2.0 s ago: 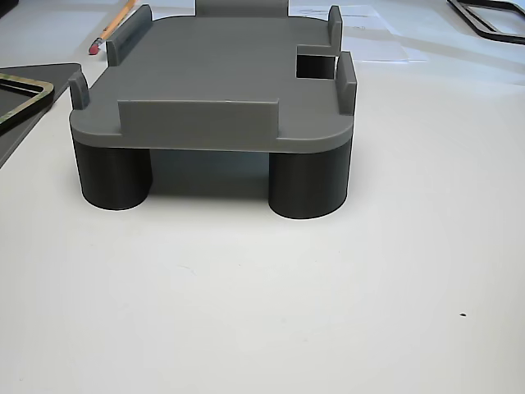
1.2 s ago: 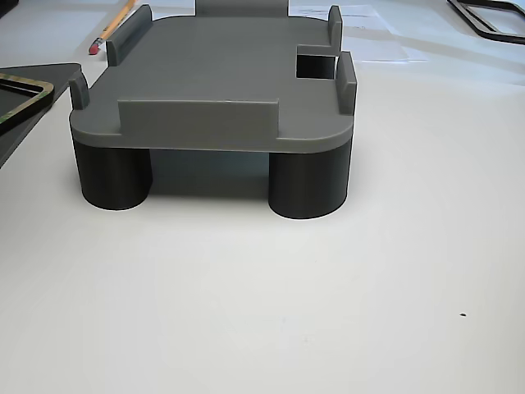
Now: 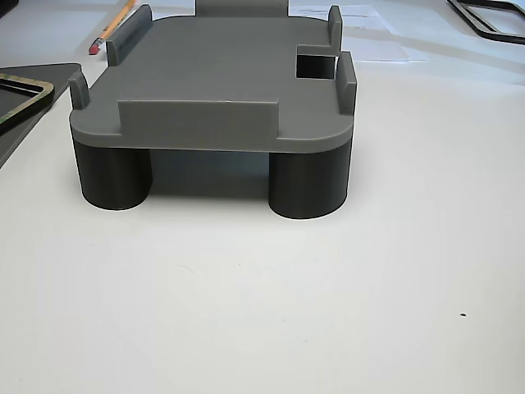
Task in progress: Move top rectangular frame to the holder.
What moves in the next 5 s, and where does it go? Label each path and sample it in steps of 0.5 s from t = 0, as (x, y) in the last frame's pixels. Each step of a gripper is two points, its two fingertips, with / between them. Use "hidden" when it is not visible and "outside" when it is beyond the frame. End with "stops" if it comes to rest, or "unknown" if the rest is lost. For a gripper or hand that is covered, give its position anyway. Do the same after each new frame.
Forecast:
black rectangular frame with tan tape: (15, 100) (15, 100) (15, 100) (15, 100) (15, 100) (15, 100) (16, 83) (18, 61) hidden hidden hidden

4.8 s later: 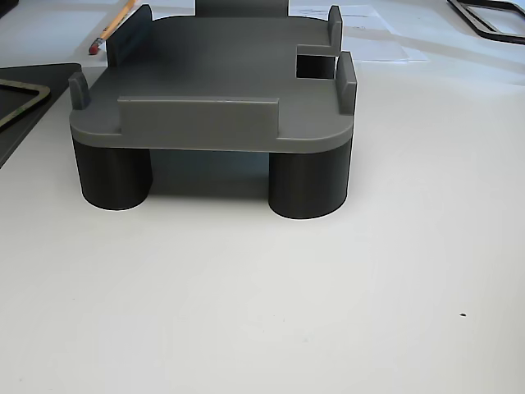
black rectangular frame with tan tape: hidden hidden (238, 20) (234, 26) (229, 32) (225, 39) (223, 47) (221, 56) (220, 64) stops
black robot gripper: outside outside (111, 54)/(130, 49) (104, 59)/(124, 54) (98, 64)/(119, 59) (92, 69)/(114, 64) (82, 71)/(115, 66) (73, 72)/(117, 68) (63, 74)/(118, 70) outside outside

